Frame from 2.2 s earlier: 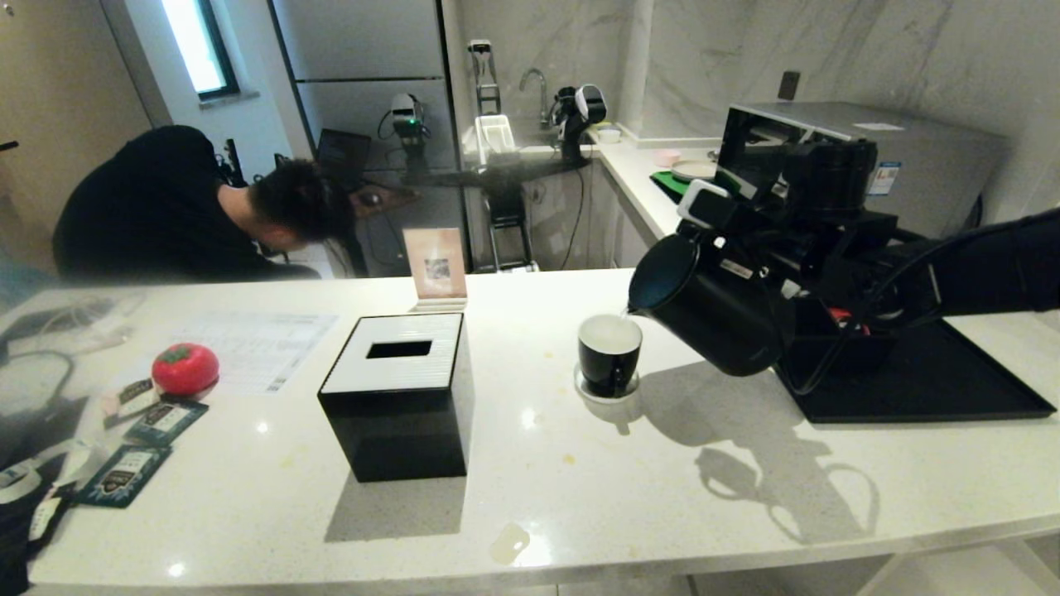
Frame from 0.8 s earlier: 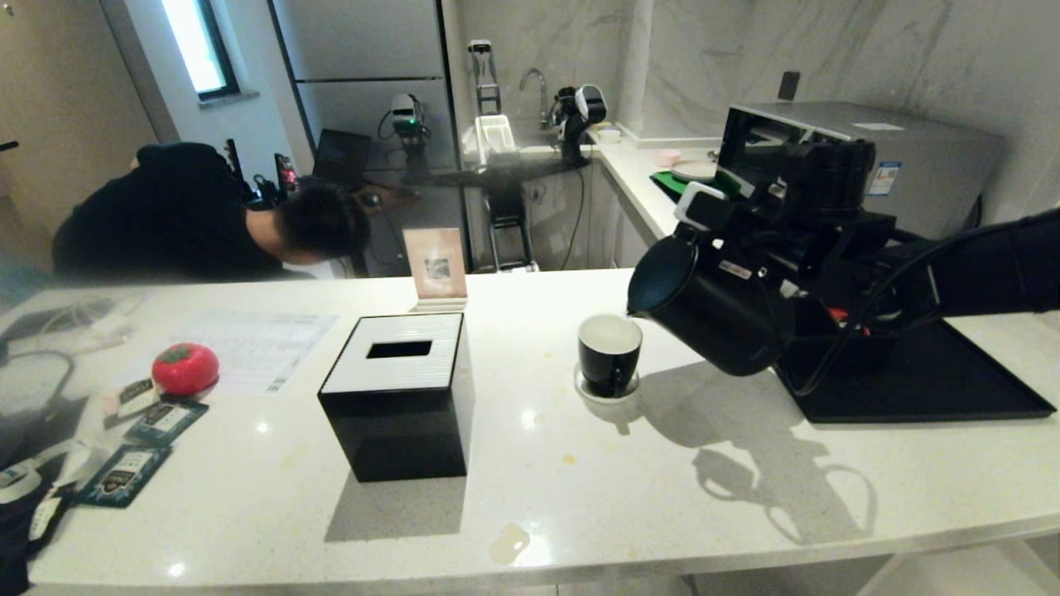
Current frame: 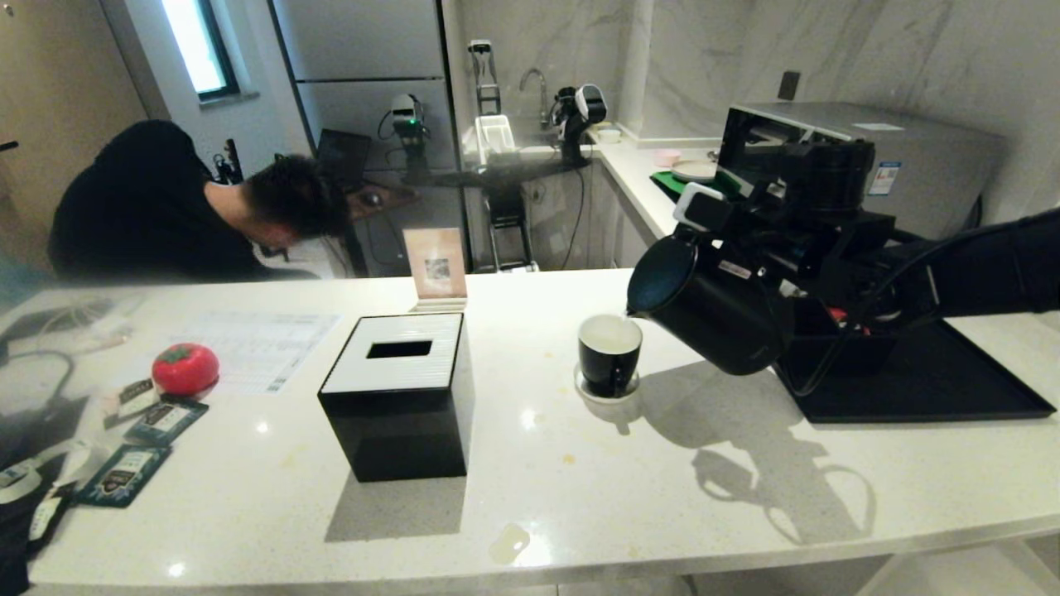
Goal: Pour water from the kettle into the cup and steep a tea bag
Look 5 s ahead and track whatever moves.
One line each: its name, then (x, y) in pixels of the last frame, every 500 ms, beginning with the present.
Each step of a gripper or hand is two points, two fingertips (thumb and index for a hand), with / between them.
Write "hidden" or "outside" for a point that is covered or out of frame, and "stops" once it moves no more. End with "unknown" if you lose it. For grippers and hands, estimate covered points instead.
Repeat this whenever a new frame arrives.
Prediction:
hand on the left: outside (230, 257)/(237, 265) (200, 239)/(207, 248) (179, 224)/(188, 231) (181, 217)/(192, 222) outside outside outside outside (177, 194)/(185, 199) (219, 160)/(228, 153)
hand on the right: outside outside outside (256, 252)/(268, 260) (235, 223)/(247, 230) outside outside (242, 258)/(252, 267) (264, 247)/(275, 255) (304, 228)/(315, 235) (287, 187)/(297, 184)
robot's right gripper: (725, 217)/(734, 201) (724, 219)/(733, 202) (724, 219)/(733, 202) (724, 218)/(733, 202) (723, 218)/(732, 202) (723, 218)/(732, 201) (722, 218)/(731, 202) (723, 219)/(732, 203) (726, 217)/(738, 202) (740, 215)/(754, 200) (754, 204)/(771, 191)

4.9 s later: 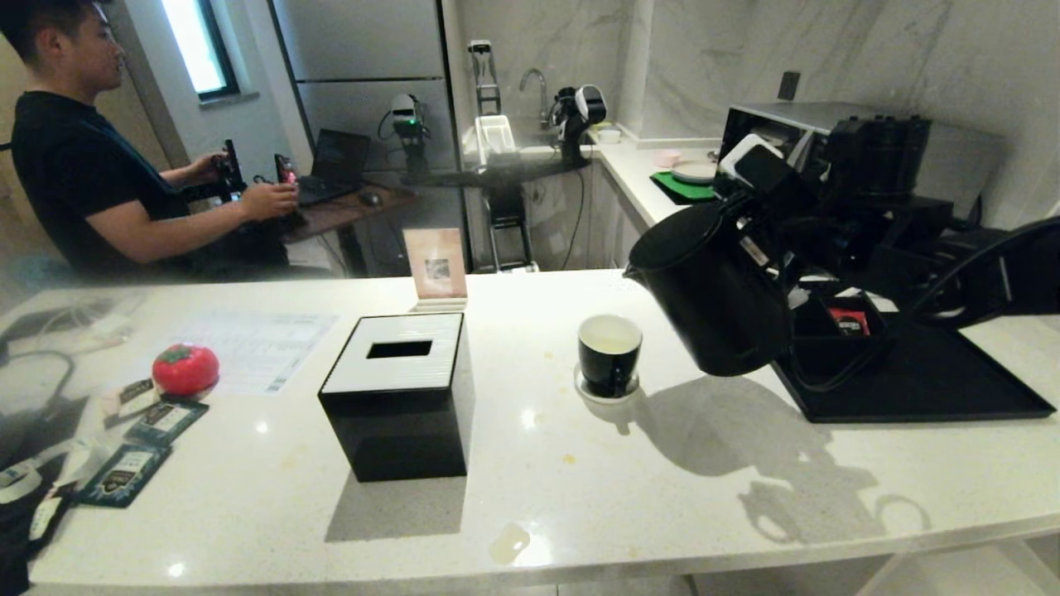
black electric kettle: (719, 286) (748, 288) (800, 299) (855, 310) (936, 312) (996, 319) (1025, 325) (1041, 336) (1043, 348) (1037, 347) (1024, 331)
hand on the left: (219, 161)/(227, 154) (223, 153)/(233, 148) (225, 142)/(235, 137) (228, 133)/(238, 127) (221, 147)/(231, 140) (224, 153)/(234, 148) (227, 154)/(237, 149) (227, 154)/(237, 149) (230, 158)/(240, 152) (221, 170)/(231, 166) outside
hand on the right: (287, 189)/(296, 185) (290, 173)/(300, 171) (288, 162)/(298, 160) (288, 154)/(298, 151) (287, 166)/(297, 163) (289, 171)/(300, 168) (291, 174)/(303, 170) (291, 174)/(302, 171) (293, 175)/(303, 172) (281, 170)/(292, 164) (241, 158)/(249, 151)
robot's right gripper: (752, 204)/(768, 191) (792, 213)/(811, 201) (848, 223)/(870, 215) (907, 237)/(934, 231) (1022, 241)/(1054, 236) outside outside outside outside outside outside

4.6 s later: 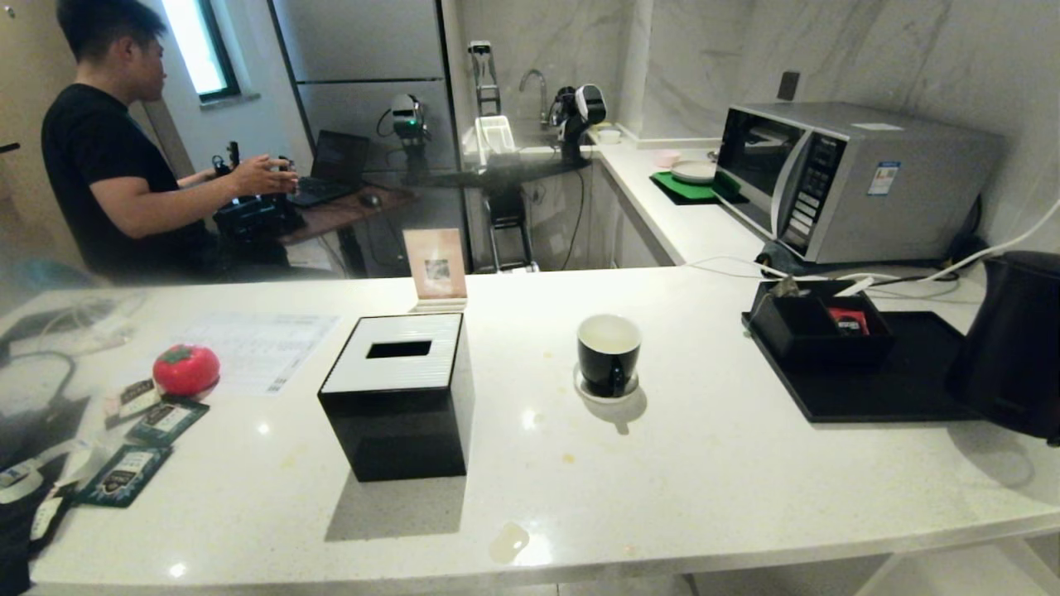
black electric kettle: (1035, 346) (1021, 327) (1006, 326) (995, 324) (988, 323) (985, 321) (982, 319) stops
hand on the left: (219, 172)/(229, 169) outside (212, 169)/(222, 167) (214, 169)/(224, 168) (216, 166)/(227, 168) (231, 161)/(242, 161) (246, 155)/(257, 154) (244, 138)/(252, 135) (211, 125)/(219, 117) (217, 131)/(224, 125) (217, 148)/(227, 146)
hand on the right: (278, 169)/(290, 162) (232, 155)/(239, 148) (241, 176)/(251, 173) (266, 176)/(277, 171) (268, 157)/(275, 150) (254, 142)/(260, 136) (240, 127)/(246, 121) (232, 113)/(239, 107) (244, 125)/(251, 118) (254, 138)/(261, 132) (250, 164)/(259, 161)
robot's right gripper: outside outside outside outside outside outside outside (1052, 299)/outside (1033, 302)/outside (1025, 319)/outside (1029, 332)/outside

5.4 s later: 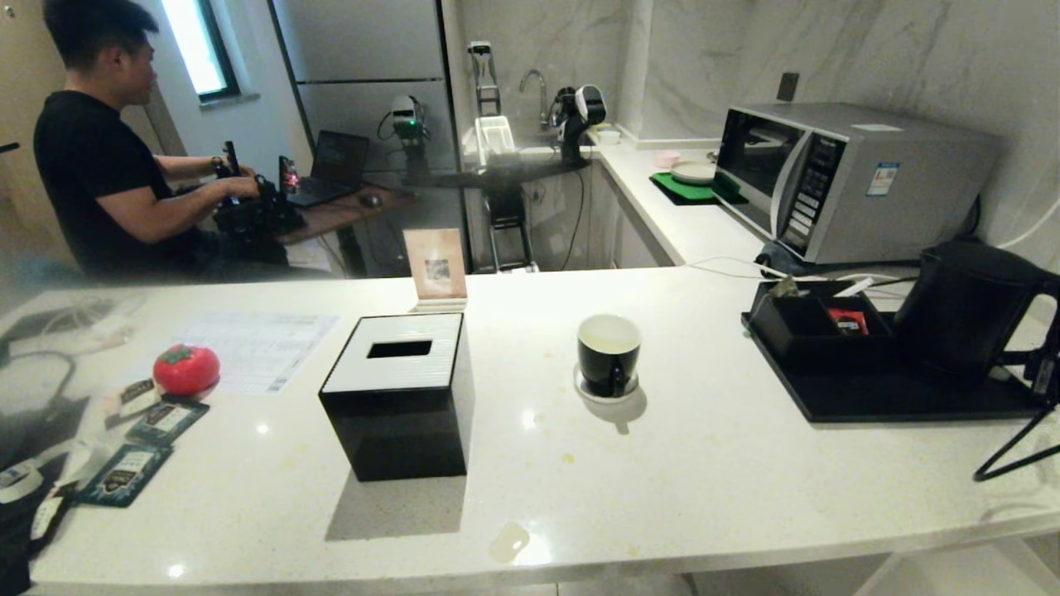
hand on the left: (217, 162)/(229, 162) (252, 170)/(265, 170) (319, 171)/(335, 168) (296, 173)/(312, 172) (262, 181)/(277, 180) (259, 184)/(274, 182) (258, 184)/(273, 182) (258, 184)/(273, 182) (258, 184)/(273, 182) outside outside
hand on the right: (247, 185)/(257, 184) (277, 159)/(288, 154) outside outside (259, 185)/(272, 183) (287, 195)/(301, 193) (311, 200)/(326, 198) stops
robot's right gripper: (1038, 355)/outside outside outside outside outside outside outside outside outside outside outside

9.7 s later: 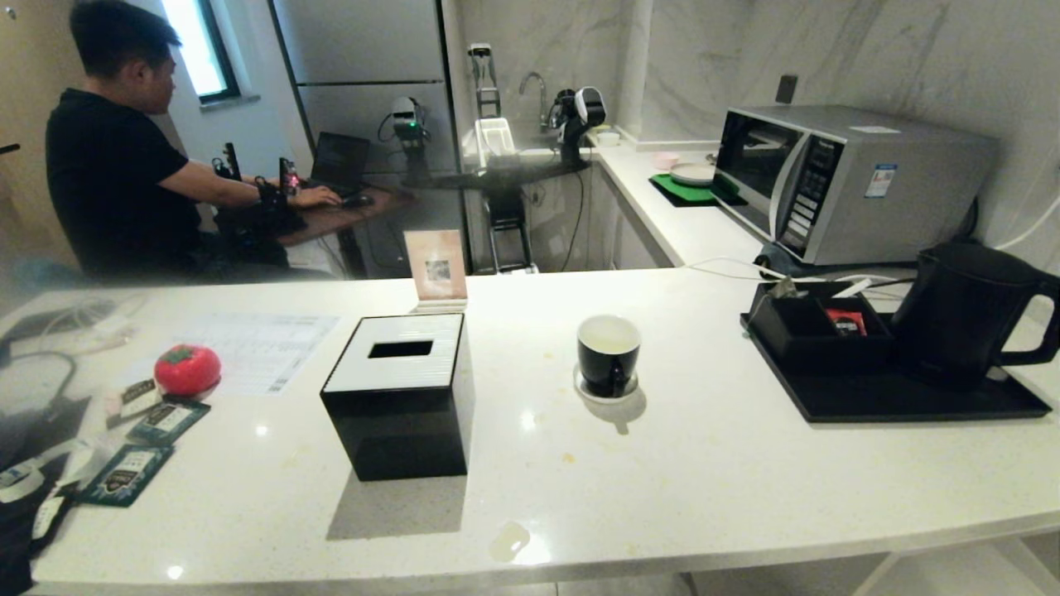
robot's right gripper: outside outside outside (1009, 268)/(1012, 267) (924, 247)/(927, 247) (863, 259)/(875, 258) (822, 258)/(875, 253) (803, 258)/(868, 256) (787, 267)/(854, 272) (779, 264)/(846, 269) (770, 266)/(835, 269)

